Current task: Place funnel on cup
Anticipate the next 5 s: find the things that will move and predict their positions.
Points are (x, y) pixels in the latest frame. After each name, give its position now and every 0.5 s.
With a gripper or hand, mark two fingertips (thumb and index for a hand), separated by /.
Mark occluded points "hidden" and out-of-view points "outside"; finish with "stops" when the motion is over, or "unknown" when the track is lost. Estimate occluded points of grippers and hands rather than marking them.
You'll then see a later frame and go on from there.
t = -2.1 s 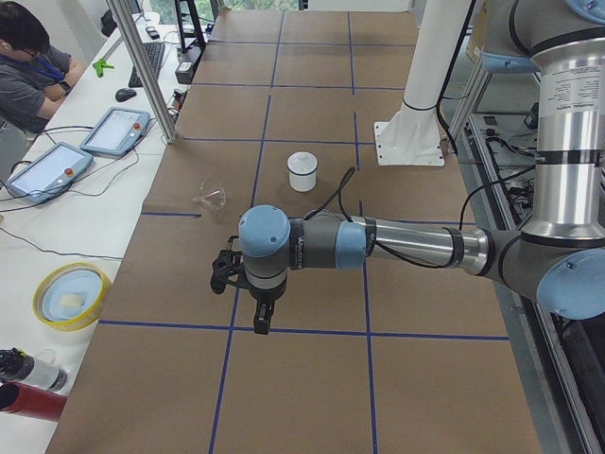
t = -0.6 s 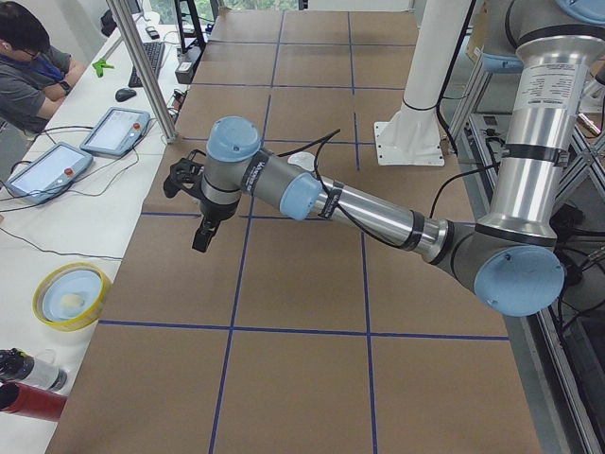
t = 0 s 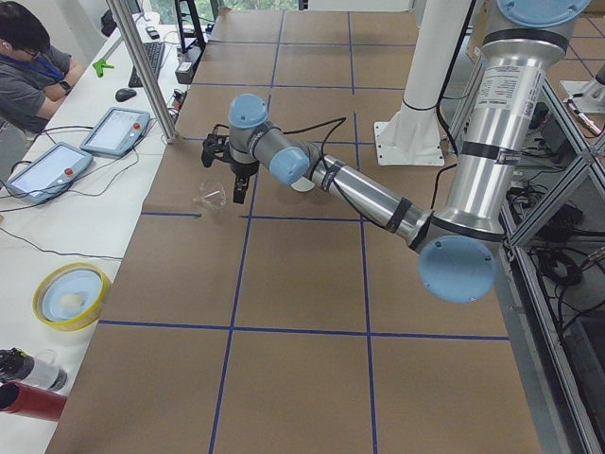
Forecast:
white round lid: hidden hidden (302, 162) (302, 162) (302, 162) (302, 162) (302, 162) (303, 160) (303, 157) (303, 155) (320, 157)
robot's left gripper: (241, 202)/(247, 176) (273, 167)/(272, 145) (298, 156)/(294, 139) (303, 159)/(299, 142) (304, 163)/(300, 145) (304, 163)/(301, 146) (305, 167)/(301, 150) (306, 167)/(302, 150) (306, 161)/(305, 154) (307, 155)/(306, 149) (324, 153)/(324, 146)

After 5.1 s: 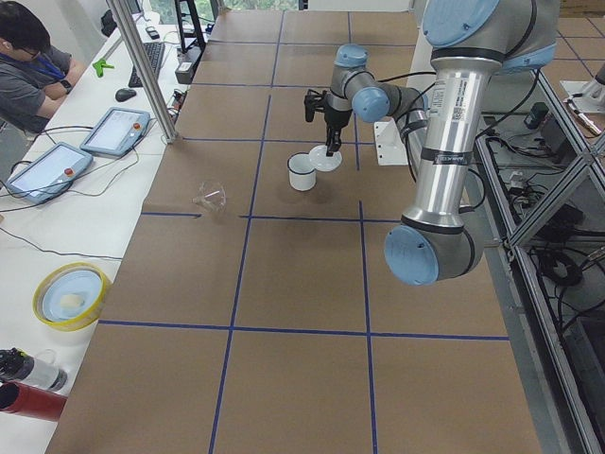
white round lid: (325, 158) (327, 174) (329, 191) (330, 204) stops
robot's left gripper: (329, 157)/(328, 150) (335, 178)/(335, 171) (333, 199)/(332, 192) (333, 203)/(333, 196) (333, 206)/(332, 199) (324, 201)/(321, 181) (291, 179)/(279, 158) (258, 173)/(241, 154) (226, 188)/(208, 171) (216, 195)/(199, 179) (210, 191)/(200, 182)

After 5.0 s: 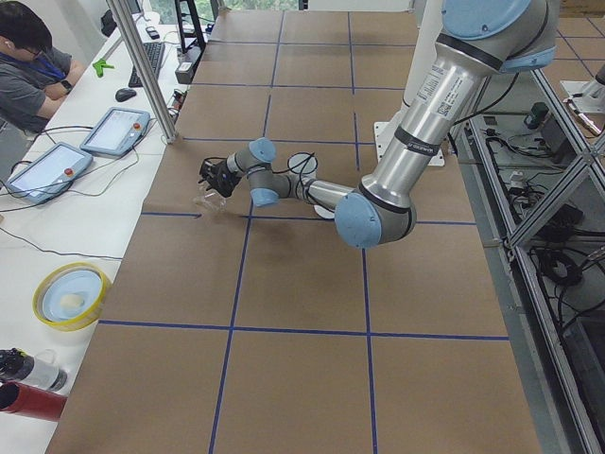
clear funnel: (211, 197) (214, 171) (216, 145) (225, 124) (254, 116) (278, 116) (293, 132) (306, 148) (306, 152) (305, 156) (304, 160)
person's hand: (61, 84)/(67, 90) (57, 88)/(61, 95) (53, 92)/(56, 101) (49, 95)/(51, 105) stops
robot's left gripper: (210, 192)/(200, 182) (200, 184)/(200, 183) (195, 150)/(194, 150) (219, 103)/(218, 102) (247, 96)/(246, 95) (274, 107)/(273, 106) (299, 127)/(298, 126) (301, 140)/(300, 139) (300, 147)/(299, 147) (303, 152)/(303, 151) (303, 152)/(303, 151)

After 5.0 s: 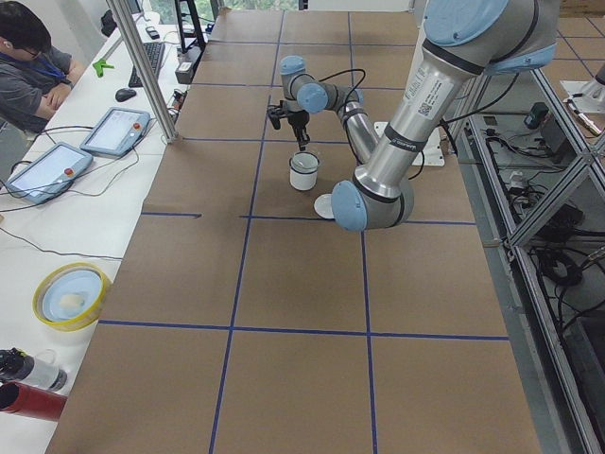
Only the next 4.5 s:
robot's left gripper: (303, 152)/(303, 151) (303, 153)/(303, 153) (303, 156)/(301, 152) (300, 153)/(293, 138) (279, 151)/(279, 132) (250, 204)/(258, 182) (249, 301)/(260, 270) (266, 344)/(272, 307) stops

